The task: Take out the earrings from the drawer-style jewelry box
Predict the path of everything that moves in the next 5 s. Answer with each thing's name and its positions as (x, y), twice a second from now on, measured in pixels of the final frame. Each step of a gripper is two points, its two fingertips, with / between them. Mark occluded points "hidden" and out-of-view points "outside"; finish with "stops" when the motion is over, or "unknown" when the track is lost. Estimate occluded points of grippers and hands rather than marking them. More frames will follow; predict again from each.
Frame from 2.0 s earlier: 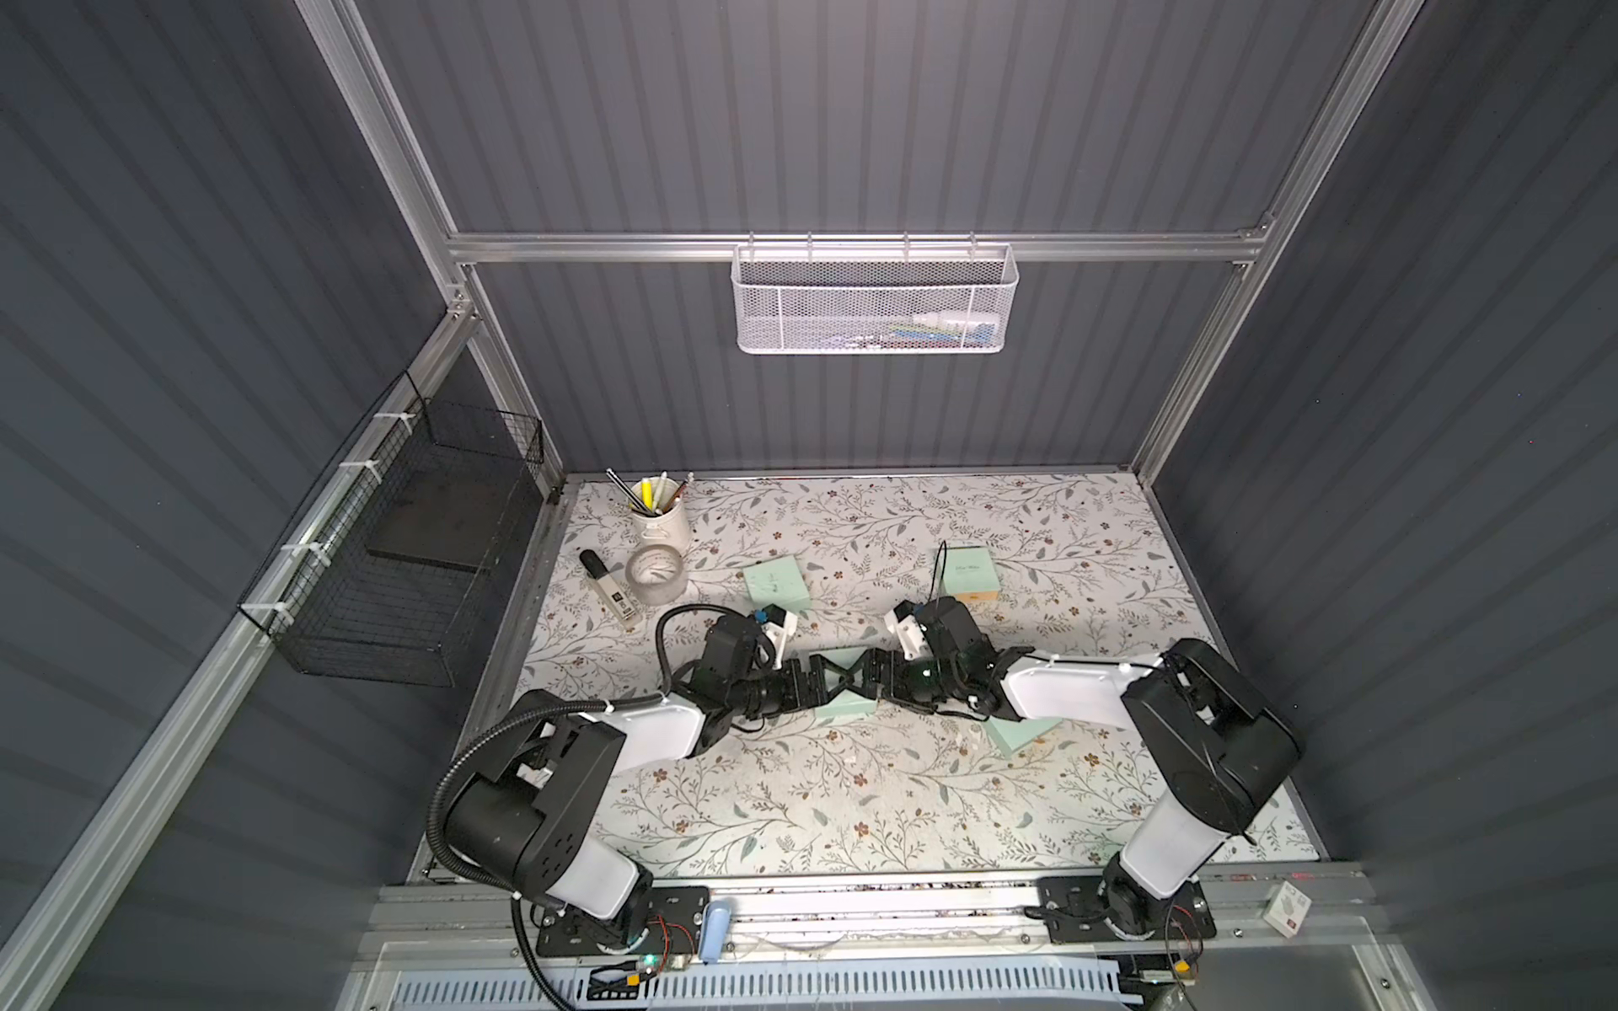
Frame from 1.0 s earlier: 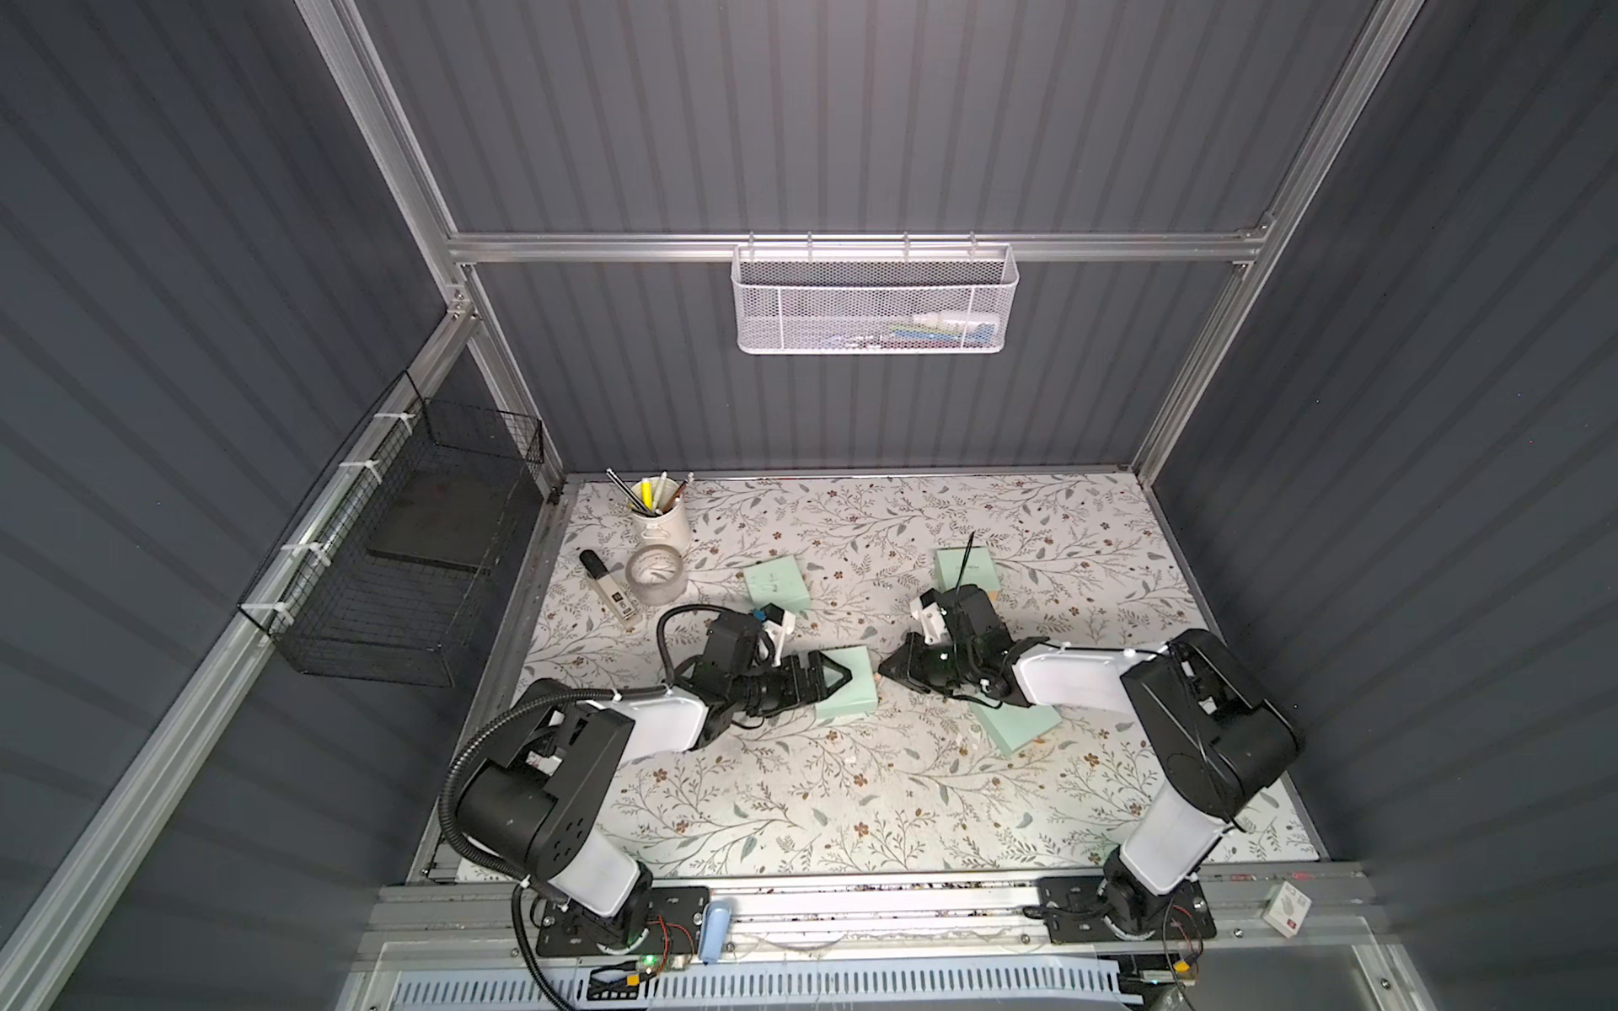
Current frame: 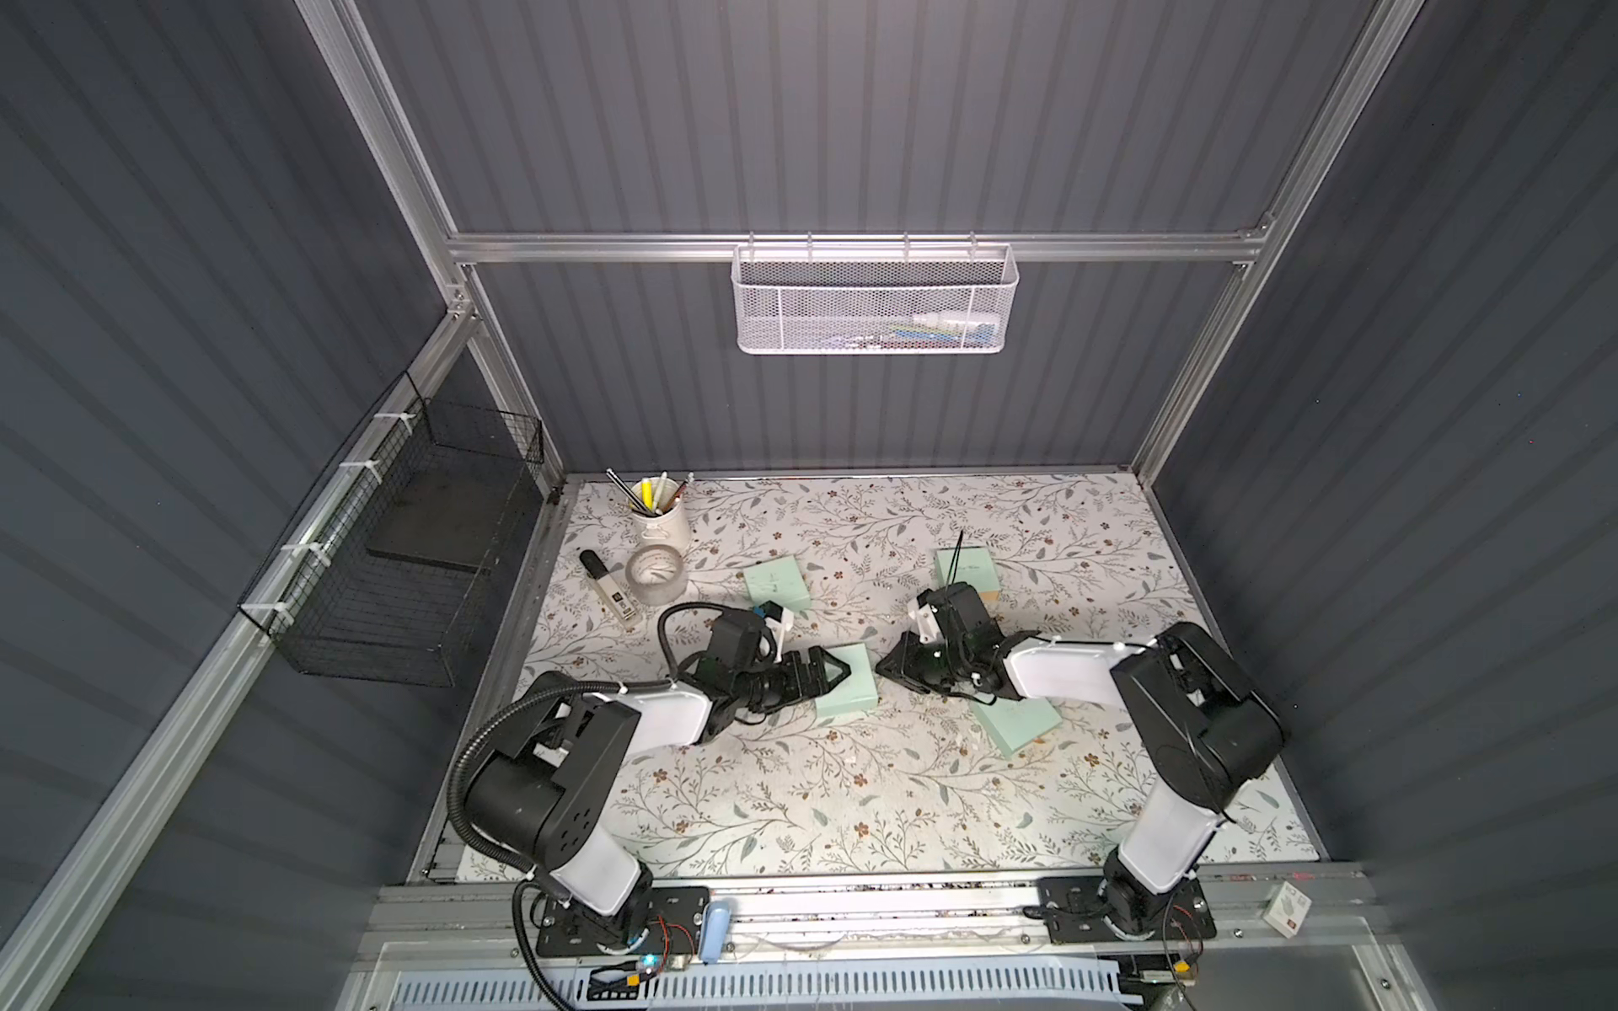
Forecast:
mint green jewelry box: (844, 682) (844, 682) (844, 680) (844, 682) (846, 678) (852, 661) (853, 639) (852, 622) (850, 611) stops
left gripper: (852, 667)/(844, 680) (847, 665)/(839, 677) (852, 667)/(844, 680) (852, 664)/(844, 676) (852, 659)/(844, 672) (857, 641)/(850, 653) (861, 612)/(854, 625) (862, 591)/(854, 603) stops
right gripper: (875, 665)/(877, 672) (867, 670)/(870, 677) (859, 693)/(859, 700) (856, 673)/(858, 680) (854, 657)/(857, 665) (859, 636)/(862, 643) (862, 616)/(865, 623) (862, 604)/(864, 612) (860, 593)/(863, 601) stops

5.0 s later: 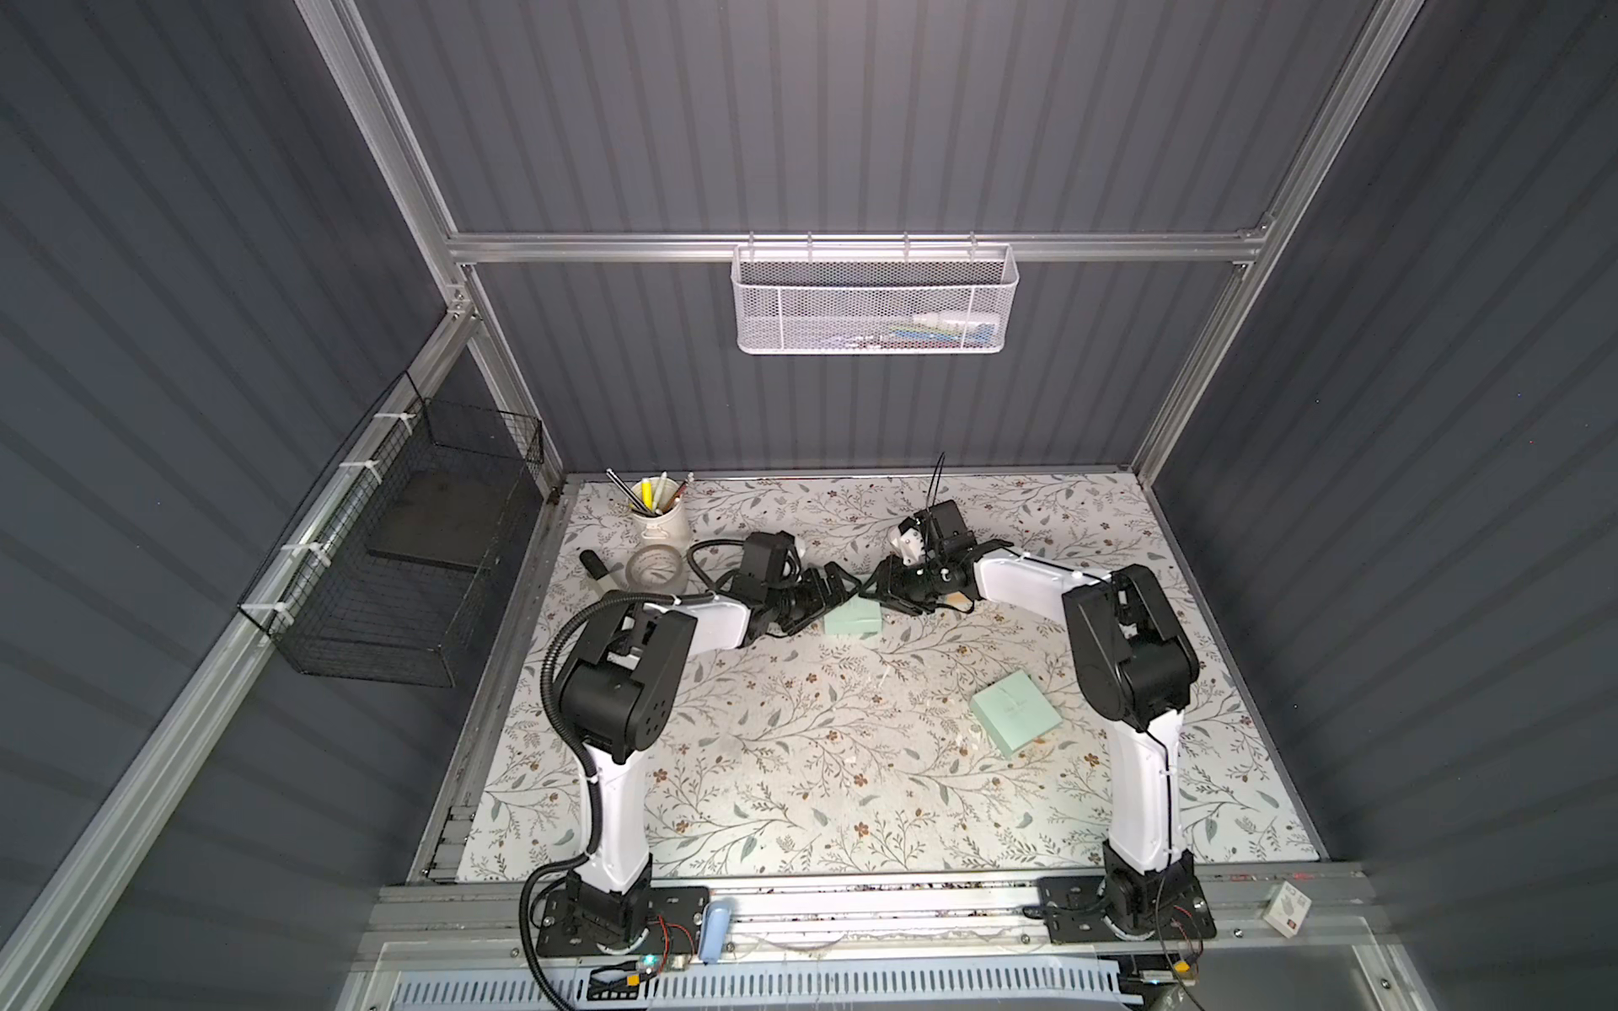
mint green jewelry box: hidden hidden hidden hidden (776, 589) (774, 592) (772, 607) (779, 650) (786, 695) stops
left gripper: (859, 584)/(854, 596) (859, 586)/(854, 598) (853, 582)/(848, 594) (827, 560)/(826, 574) (818, 538)/(810, 548) (812, 562)/(801, 569) (809, 588)/(797, 593) (812, 634)/(799, 637) (819, 675)/(806, 677) (776, 639)/(774, 657) (777, 654)/(756, 688)
right gripper: (862, 589)/(865, 596) (862, 589)/(865, 596) (864, 578)/(867, 585) (886, 571)/(889, 579) (905, 608)/(908, 615) (911, 629)/(913, 636) (906, 633)/(908, 641) (898, 639)/(900, 647) (903, 645)/(905, 652) (852, 657)/(854, 665) (818, 667)/(820, 675)

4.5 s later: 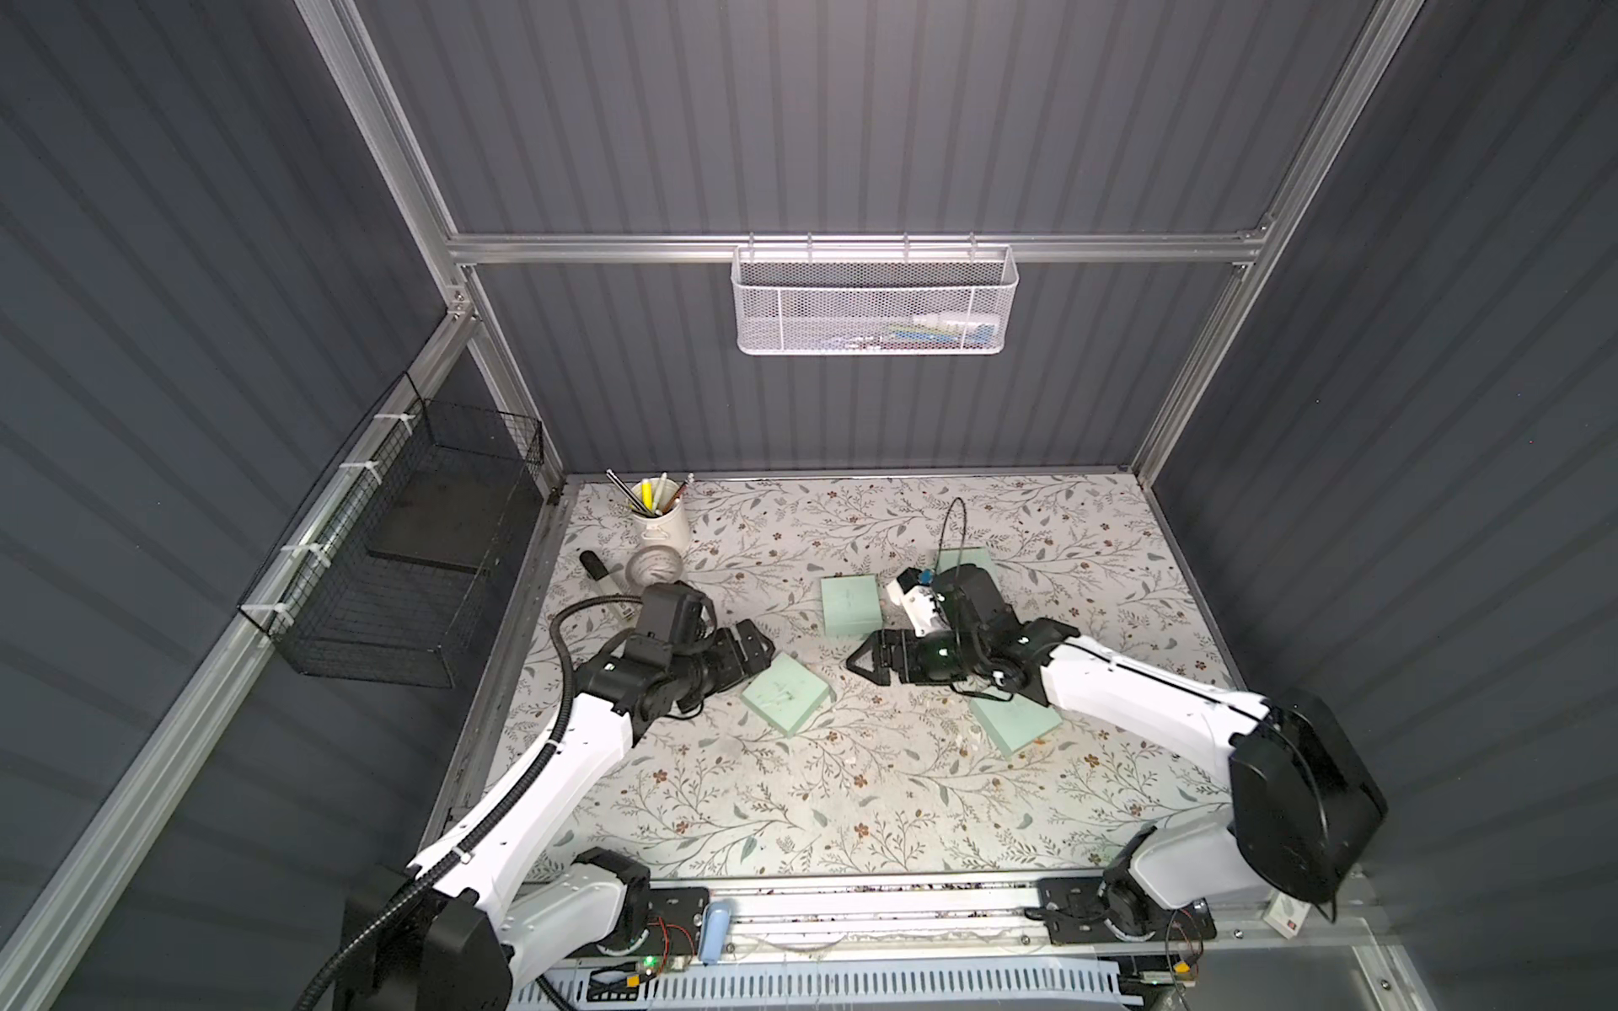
mint green jewelry box: (786, 695) (788, 696) (790, 698) (806, 700) (834, 705) stops
left gripper: (771, 645)/(769, 662) (778, 655)/(755, 690) (785, 665)/(745, 715) (809, 665)/(771, 710) (842, 662)/(803, 703) (841, 653)/(830, 666) (858, 672)/(846, 683) (867, 683)/(854, 693) stops
right gripper: (847, 660)/(849, 667) (815, 668)/(818, 675) (787, 677)/(790, 684) (804, 704)/(807, 711) (844, 719)/(847, 727) (877, 705)/(879, 712) stops

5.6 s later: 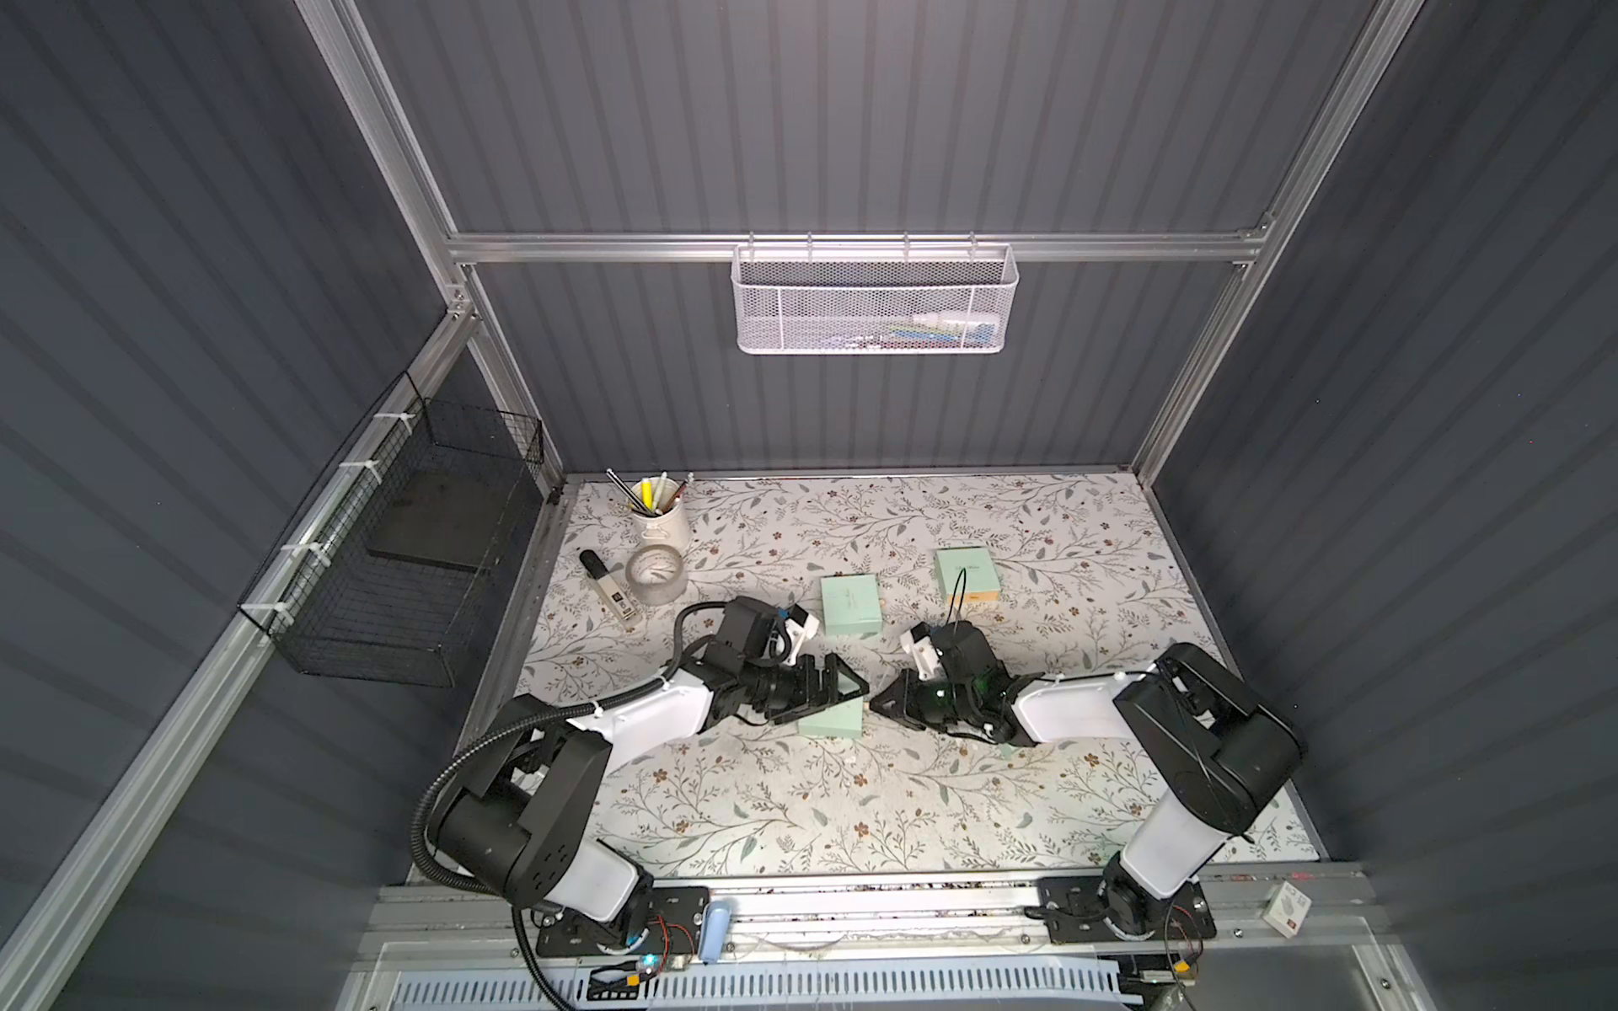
left gripper: (867, 685)/(854, 695) (867, 685)/(854, 695) (867, 685)/(854, 695) (867, 685)/(854, 695) (867, 685)/(854, 695) (868, 685)/(856, 695) (870, 685)/(857, 695) (862, 672)/(852, 683) (852, 659)/(844, 673) (839, 671)/(832, 686) (827, 683)/(819, 700)
right gripper: (870, 700)/(872, 708) (865, 702)/(868, 708) (862, 702)/(865, 707) (862, 700)/(865, 705) (873, 702)/(875, 707) (890, 703)/(892, 708) (902, 703)/(904, 709) (892, 683)/(894, 691) (879, 666)/(882, 673) (877, 684)/(882, 689) (875, 702)/(882, 705)

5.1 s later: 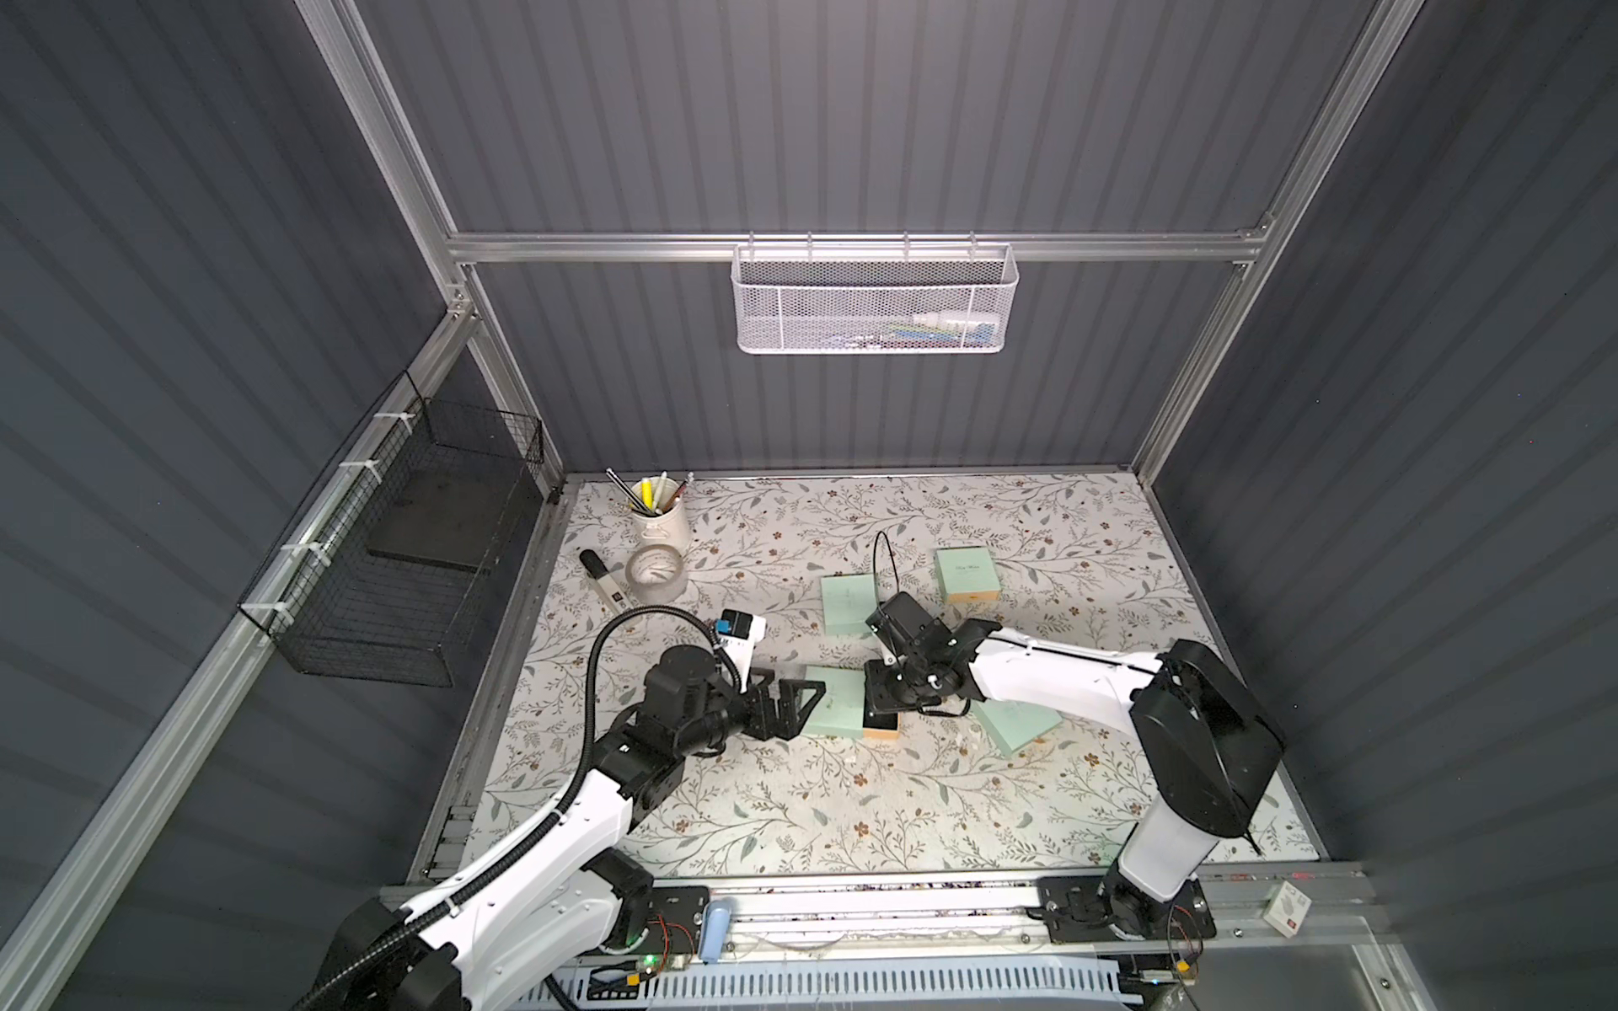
right gripper: (875, 705)/(882, 708) (874, 707)/(881, 708) (872, 705)/(877, 708) (871, 706)/(876, 708) (879, 704)/(884, 705) (891, 687)/(896, 690) (915, 660)/(920, 662) (905, 646)/(910, 649) (900, 638)/(905, 641) stops

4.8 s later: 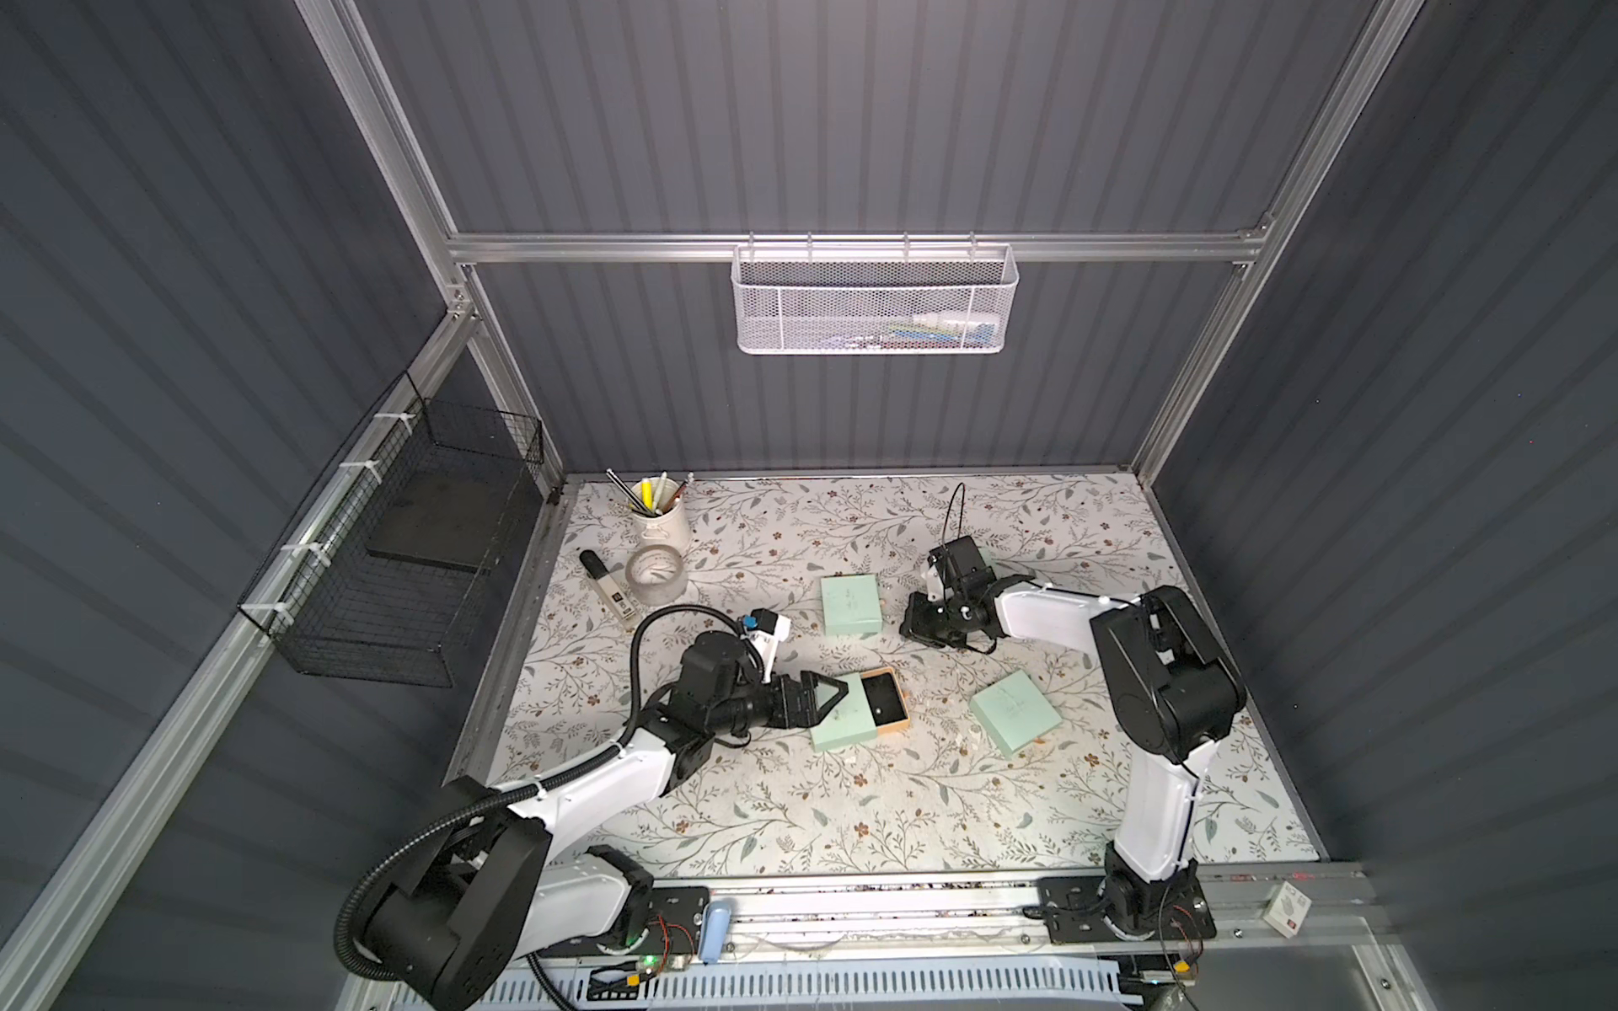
right gripper: (900, 629)/(905, 634) (900, 631)/(905, 636) (900, 638)/(905, 643) (899, 641)/(904, 646) (900, 639)/(905, 645) (895, 662)/(901, 667) (883, 698)/(888, 702) (876, 711)/(881, 714) stops

